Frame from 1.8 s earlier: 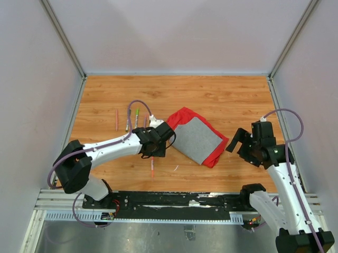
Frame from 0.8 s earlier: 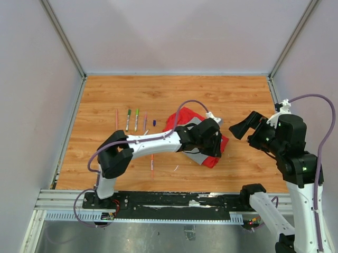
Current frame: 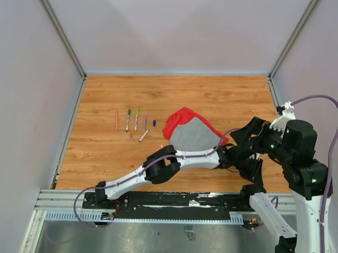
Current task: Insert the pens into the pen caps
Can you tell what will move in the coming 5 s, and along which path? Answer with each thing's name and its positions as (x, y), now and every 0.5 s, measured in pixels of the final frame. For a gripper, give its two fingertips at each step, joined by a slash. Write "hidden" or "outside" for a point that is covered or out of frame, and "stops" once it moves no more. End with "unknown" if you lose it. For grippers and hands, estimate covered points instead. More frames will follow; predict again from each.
robot's left gripper: (259, 184)/(262, 185) (261, 189)/(263, 190) (257, 193)/(258, 193) (256, 194)/(256, 195) (251, 194)/(251, 194) (243, 193)/(243, 193) (235, 193)/(235, 193) (225, 193)/(226, 193) (219, 187)/(219, 187) (205, 163)/(206, 164) (181, 149)/(182, 149)
robot's right gripper: (231, 133)/(249, 137) (231, 138)/(249, 142) (230, 140)/(248, 144) (230, 141)/(248, 146) (229, 142)/(247, 147) (228, 143)/(245, 148) (228, 145)/(244, 151) (227, 146)/(244, 152) (228, 147)/(245, 153) (231, 154)/(250, 162) (216, 176)/(236, 179)

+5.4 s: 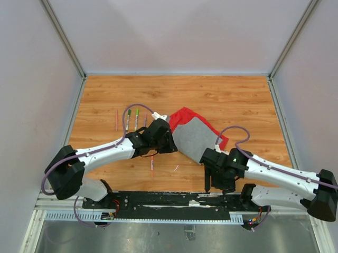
robot's left gripper: (175, 149)/(177, 149) (171, 149)/(172, 149) (172, 149)/(174, 148) (173, 147)/(175, 147) (174, 147)/(175, 147) (173, 146)/(174, 146) (172, 145)/(173, 145) (165, 139)/(166, 139) (160, 136)/(161, 136) (147, 145)/(150, 144) (138, 168)/(150, 166)
robot's right gripper: (207, 191)/(222, 192) (208, 195)/(220, 197) (207, 195)/(218, 197) (209, 195)/(217, 196) (208, 195)/(218, 196) (209, 195)/(216, 195) (211, 186)/(218, 186) (192, 166)/(200, 167) (188, 164)/(199, 164) (190, 164)/(200, 161) (196, 177)/(207, 173)

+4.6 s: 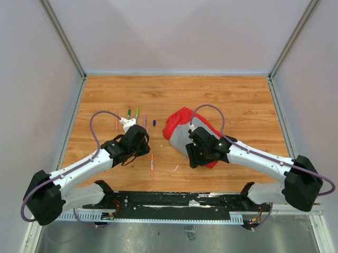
orange pen: (152, 165) (152, 165) (152, 165) (152, 165) (159, 167) (167, 169) (168, 170) hidden (156, 165) (149, 162) (148, 163)
robot's left gripper: (146, 149)/(149, 148) (138, 169)/(150, 167) (148, 170)/(160, 170) (155, 168)/(156, 168) (163, 170)/(163, 170) (168, 171)/(168, 171) (166, 170)/(172, 172) (169, 172)/(170, 172) (159, 171)/(160, 171) (152, 169)/(153, 169) (152, 170)/(153, 170)
robot's right gripper: (191, 165)/(201, 162) (197, 176)/(208, 172) (199, 175)/(211, 170) (200, 175)/(212, 170) (179, 167)/(191, 165) (166, 164)/(174, 165) (164, 164)/(165, 164) (161, 163)/(162, 163) (176, 157)/(190, 150) (183, 161)/(188, 153) (181, 158)/(183, 152)

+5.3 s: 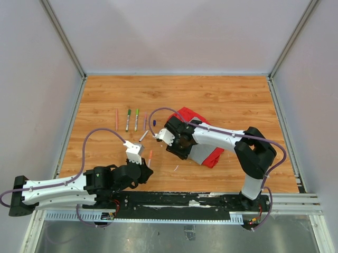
orange pen: (148, 164) (149, 163) (150, 164) (151, 164) (149, 163) (148, 162) (148, 159) (158, 157) (170, 154) (176, 147) (181, 145)
robot's left gripper: (151, 170)/(152, 170) (151, 170)/(152, 170) (152, 170)/(153, 170) (153, 170)/(154, 170) (153, 169)/(154, 169) (151, 168)/(152, 169) (151, 166)/(152, 166) (163, 162)/(164, 162) (174, 155)/(175, 156) (177, 147)/(178, 148) (185, 147)/(186, 148)
robot's right gripper: (181, 158)/(183, 153) (180, 161)/(182, 156) (185, 161)/(187, 156) (185, 161)/(186, 159) (181, 167)/(183, 164) (181, 166)/(182, 165) (190, 168)/(191, 167) (190, 158)/(191, 157) (196, 150)/(197, 150) (199, 144)/(200, 143) (202, 138)/(203, 138)

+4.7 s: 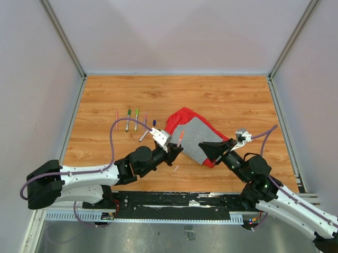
orange pen: (178, 144) (182, 146) (184, 151) (185, 153) (185, 153) stops
robot's left gripper: (182, 146)/(183, 147) (185, 148)/(186, 149) (187, 152)/(188, 153) (189, 154)/(190, 155) stops
robot's right gripper: (200, 142)/(201, 142) (201, 138)/(202, 137) (198, 135)/(198, 135) (195, 134)/(196, 134) (195, 134)/(196, 134) (195, 135)/(196, 134) (195, 134)/(196, 134) (195, 136)/(196, 135) (194, 137)/(195, 137) (192, 139)/(193, 139) (192, 142)/(193, 141)

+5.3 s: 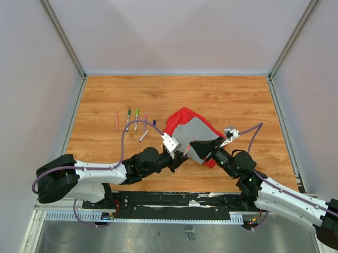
orange pen: (184, 155) (185, 153) (185, 154) (184, 156) (179, 162) (176, 170) (178, 177) (183, 171) hidden hidden hidden
robot's left gripper: (188, 156)/(188, 157) (189, 155)/(190, 155) (189, 155)/(190, 156) (189, 155)/(189, 156) (183, 163)/(184, 164) (178, 173)/(179, 174) (183, 179)/(183, 180) (191, 175)/(191, 176) (189, 166)/(189, 167) (175, 145)/(176, 145) (139, 124)/(140, 124)
robot's right gripper: (190, 142)/(192, 141) (198, 140)/(207, 136) (190, 134)/(197, 132) (190, 135)/(191, 134) (186, 144)/(187, 144) (181, 155)/(182, 155) (180, 159)/(180, 158) (189, 153)/(190, 152) (199, 151)/(207, 145) (202, 154)/(217, 147) (206, 155)/(222, 149)

